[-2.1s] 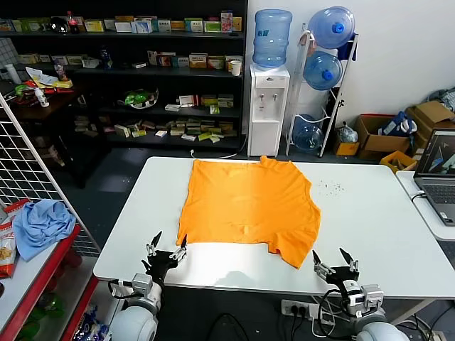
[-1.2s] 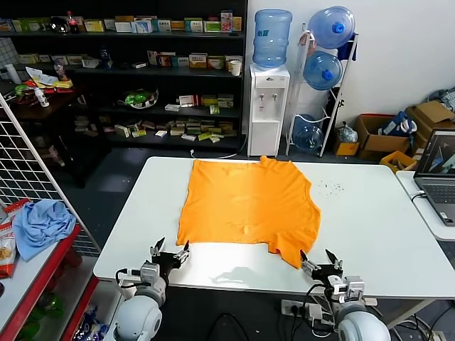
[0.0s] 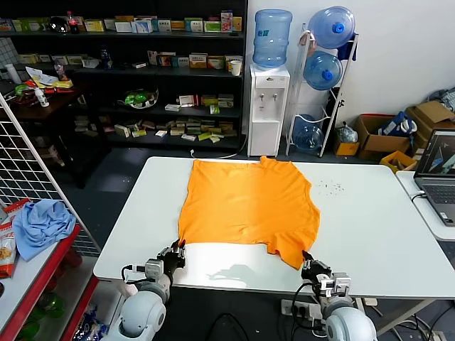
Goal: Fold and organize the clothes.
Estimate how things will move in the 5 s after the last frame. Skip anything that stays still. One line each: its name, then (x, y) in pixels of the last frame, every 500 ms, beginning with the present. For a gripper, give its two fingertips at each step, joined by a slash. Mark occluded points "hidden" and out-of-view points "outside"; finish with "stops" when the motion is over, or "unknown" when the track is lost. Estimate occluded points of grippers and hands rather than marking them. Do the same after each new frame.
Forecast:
orange T-shirt: (252, 206) (255, 216) (259, 226) (260, 226) (260, 217) (259, 217) (259, 217) (260, 218) (261, 219) (262, 225) (262, 237)
robot's left gripper: (178, 240)/(184, 240) (179, 244)/(181, 244) (173, 257)/(175, 257) (184, 240)/(186, 241) (185, 223)/(186, 224) (176, 220)/(186, 222) (168, 231)/(192, 234) (171, 233)/(187, 235) (179, 240)/(181, 240) (180, 248)/(181, 248) (180, 266)/(183, 266)
robot's right gripper: (305, 255)/(303, 255) (316, 267)/(313, 267) (329, 277)/(326, 277) (331, 251)/(328, 252) (326, 233)/(324, 233) (327, 231)/(312, 234) (342, 244)/(317, 249) (336, 251)/(324, 253) (334, 256)/(332, 256) (336, 261)/(334, 262) (340, 273)/(334, 275)

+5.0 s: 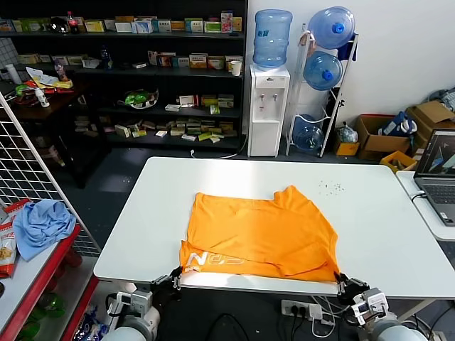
orange T-shirt: (262, 237) (262, 237) (262, 238) (262, 238) (262, 238) (262, 238) (258, 237) (253, 234) (253, 245) (257, 250) (257, 250)
robot's left gripper: (180, 266)/(183, 266) (170, 239)/(188, 244) (174, 208)/(198, 213) (184, 195)/(206, 199) (185, 188)/(206, 191) (189, 194)/(202, 195) (194, 196)/(195, 197) (184, 196)/(186, 196) (175, 219)/(176, 220) (178, 238)/(184, 239) (171, 238)/(192, 239)
robot's right gripper: (340, 273)/(334, 275) (349, 248)/(326, 254) (351, 212)/(325, 215) (338, 194)/(315, 196) (324, 198)/(303, 199) (311, 202)/(301, 202) (307, 201)/(305, 201) (312, 199)/(310, 199) (317, 226)/(315, 226) (323, 250)/(317, 252) (333, 247)/(310, 253)

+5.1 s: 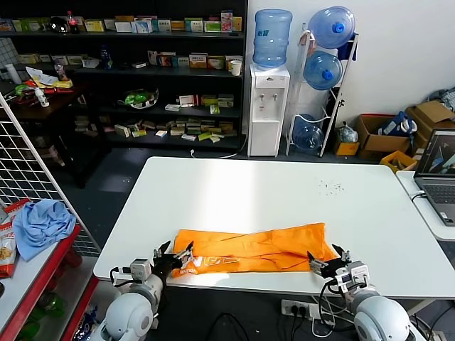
orange T-shirt: (257, 250) (258, 250) (256, 250) (218, 241) (195, 234) (208, 235) (221, 237) (227, 240) stops
robot's left gripper: (170, 241)/(193, 241) (177, 250)/(197, 249) (189, 252)/(194, 252) (157, 233)/(159, 233) (127, 209)/(130, 209) (179, 213)/(181, 213) (234, 223)/(237, 223) (249, 221)/(266, 221) (213, 220)/(237, 222) (181, 226)/(203, 228) (182, 229)/(203, 229)
robot's right gripper: (334, 247)/(309, 254) (334, 249)/(308, 256) (334, 249)/(308, 255) (333, 241)/(306, 247) (337, 234)/(310, 240) (339, 228)/(311, 234) (339, 230)/(312, 235) (336, 230)/(309, 235) (333, 235)/(306, 242) (334, 238)/(308, 244) (336, 239)/(309, 246)

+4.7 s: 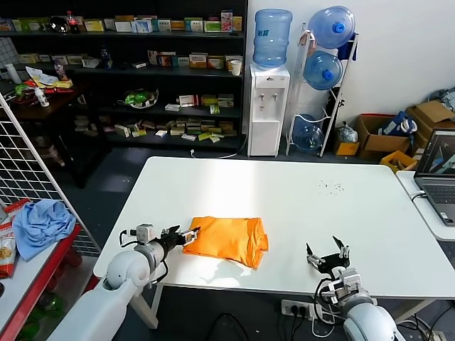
orange T-shirt: (227, 240) (227, 240) (229, 241) (211, 235) (179, 226) (125, 212) (90, 205) (108, 208) (141, 212) (181, 216) (214, 220)
robot's left gripper: (179, 227)/(201, 228) (185, 231)/(206, 232) (195, 234)/(209, 235) (200, 229)/(203, 229) (168, 219)/(169, 219) (101, 196)/(103, 197) (65, 181)/(68, 182) (101, 191)/(103, 192) (155, 202)/(157, 203) (207, 214)/(209, 215) (242, 214)/(247, 215)
robot's right gripper: (335, 239)/(308, 245) (335, 238)/(309, 245) (334, 238)/(308, 245) (332, 236)/(306, 243) (328, 232)/(302, 239) (323, 230)/(297, 237) (319, 232)/(293, 239) (321, 234)/(294, 242) (327, 233)/(301, 241) (336, 235)/(309, 241) (342, 234)/(315, 240)

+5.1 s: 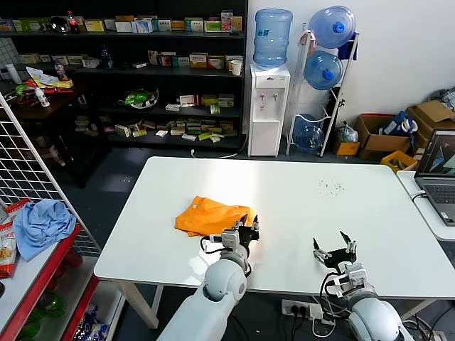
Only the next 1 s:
robot's left gripper: (245, 215)/(254, 215) (242, 212)/(266, 213) (183, 213)/(210, 219)
robot's right gripper: (342, 234)/(315, 240) (340, 230)/(313, 236) (336, 221)/(308, 226)

